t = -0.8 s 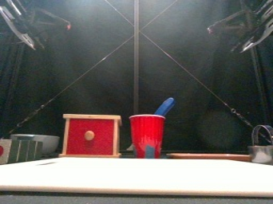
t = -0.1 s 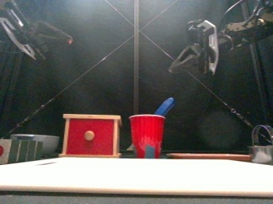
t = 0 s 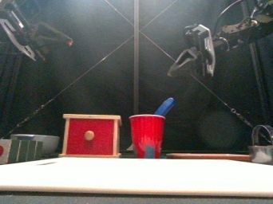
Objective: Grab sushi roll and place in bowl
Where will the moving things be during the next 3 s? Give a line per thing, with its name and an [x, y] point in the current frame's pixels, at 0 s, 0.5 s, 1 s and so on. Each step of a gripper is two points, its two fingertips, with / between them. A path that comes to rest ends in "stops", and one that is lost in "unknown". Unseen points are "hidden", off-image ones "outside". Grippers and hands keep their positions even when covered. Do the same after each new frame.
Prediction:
pizza cutter with blue handle and red wheel: [154, 124] [154, 124] [154, 124] [152, 115] [150, 107] [148, 107] [145, 107]
right gripper: [168, 74]/[172, 76] [163, 93]/[173, 107] [158, 107]/[165, 116] [158, 96]/[163, 101] [158, 87]/[162, 89] [161, 83]/[165, 85] [164, 79]/[167, 81]

